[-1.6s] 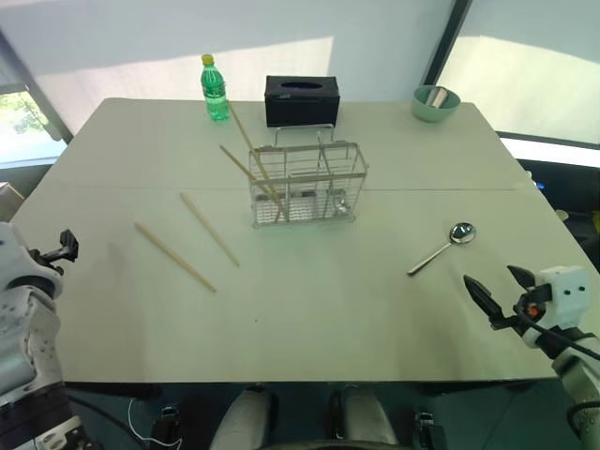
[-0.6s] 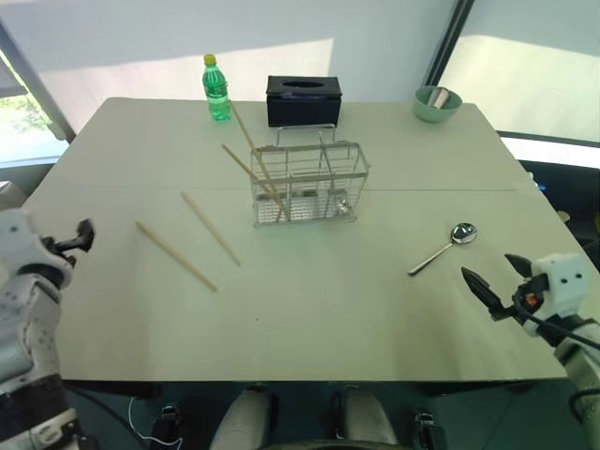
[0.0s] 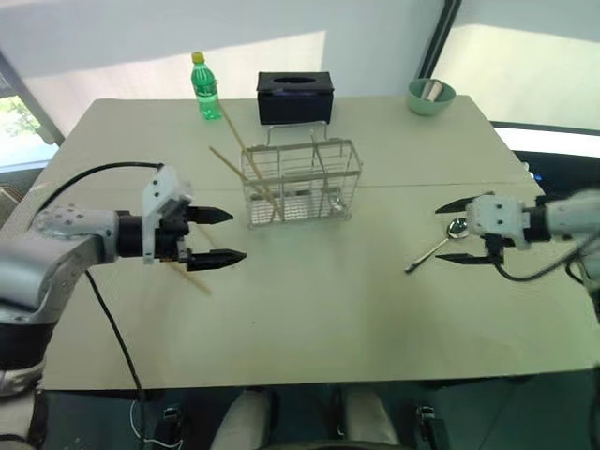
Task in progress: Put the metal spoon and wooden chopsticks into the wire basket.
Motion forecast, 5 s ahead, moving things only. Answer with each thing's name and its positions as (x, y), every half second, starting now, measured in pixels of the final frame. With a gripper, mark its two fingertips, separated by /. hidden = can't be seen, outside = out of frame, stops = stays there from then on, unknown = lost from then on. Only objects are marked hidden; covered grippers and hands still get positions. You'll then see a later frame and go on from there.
metal spoon: (441, 244) (439, 243) (434, 241) (421, 239) (388, 118) (350, 96) (330, 147) (326, 170) (330, 171) (337, 172) (341, 172)
thick wooden chopstick: (169, 259) (167, 259) (166, 259) (165, 261) (168, 258) (168, 258) (168, 258) (168, 258) (168, 259) (169, 261) (159, 230)
wooden chopstick: (203, 231) (201, 231) (200, 231) (199, 232) (202, 230) (202, 230) (202, 230) (202, 230) (206, 229) (212, 228) (217, 227)
thin wooden chopstick: (245, 180) (243, 179) (241, 178) (240, 178) (244, 177) (244, 175) (243, 170) (243, 162) (248, 158) (256, 158) (261, 158)
left gripper: (234, 217)/(247, 255) (256, 213)/(266, 254) (273, 209)/(282, 252) (273, 202)/(283, 244) (260, 169)/(274, 209) (264, 163)/(279, 203) (249, 149)/(271, 185) (151, 158)/(178, 181) (103, 187)/(127, 197) (118, 215)/(139, 215) (118, 193)/(130, 189)
right gripper: (434, 256)/(434, 212) (437, 253)/(430, 223) (436, 249)/(426, 233) (421, 240)/(422, 234) (382, 131)/(383, 126) (343, 109)/(347, 104) (336, 116)/(348, 109) (349, 167)/(359, 149) (352, 214)/(358, 190) (348, 229)/(355, 206) (348, 236)/(355, 215)

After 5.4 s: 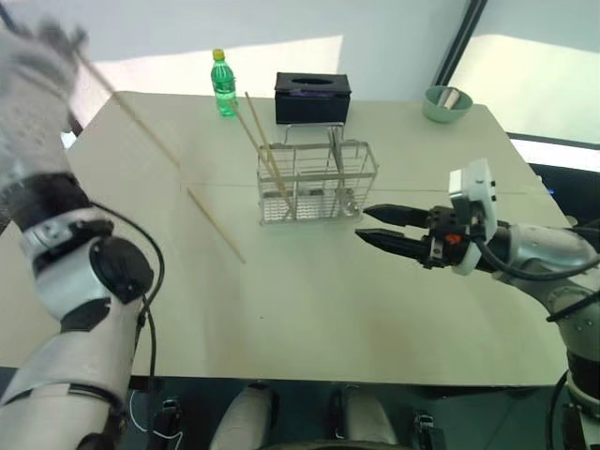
thick wooden chopstick: (122, 103) (176, 119) (230, 134) (264, 145) stops
left gripper: (66, 40)/(78, 39) (135, 56)/(150, 55) (204, 71)/(221, 71) (225, 56)/(260, 56) (152, 49)/(187, 49) (131, 156)/(160, 153) (162, 195)/(184, 190) (135, 172)/(150, 169) (122, 153)/(143, 149) (174, 203)/(197, 195) (182, 201)/(190, 196)
right gripper: (354, 232)/(362, 211) (359, 227)/(368, 207) (364, 222)/(375, 204) (365, 214)/(377, 198) (358, 211)/(370, 193) (352, 217)/(363, 199) (351, 220)/(362, 202) (353, 218)/(364, 199) stops

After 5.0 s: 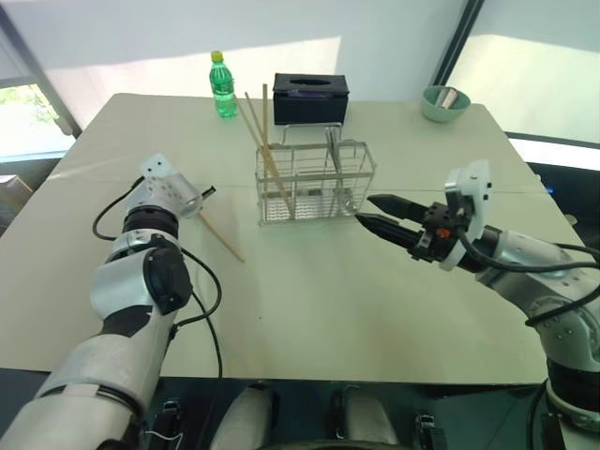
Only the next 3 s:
metal spoon: (340, 172) (338, 171) (336, 171) (334, 171) (333, 171) (331, 171) (325, 171)
thick wooden chopstick: (265, 144) (263, 143) (261, 144) (258, 144) (257, 144) (255, 145) (248, 146)
wooden chopstick: (213, 228) (187, 183) (219, 141) (251, 98) (272, 108) (279, 134) (277, 151)
thin wooden chopstick: (263, 155) (262, 155) (259, 155) (257, 155) (255, 156) (253, 156) (246, 157)
left gripper: (182, 201)/(190, 196) (154, 153)/(162, 149) (198, 109)/(207, 107) (242, 66)/(251, 65) (266, 63)/(280, 65) (253, 71)/(281, 82) (203, 43)/(240, 62)
right gripper: (354, 216)/(367, 198) (355, 217)/(367, 199) (354, 223)/(372, 199) (353, 230)/(377, 199) (356, 227)/(383, 195) (357, 223)/(384, 190) (361, 219)/(388, 186)

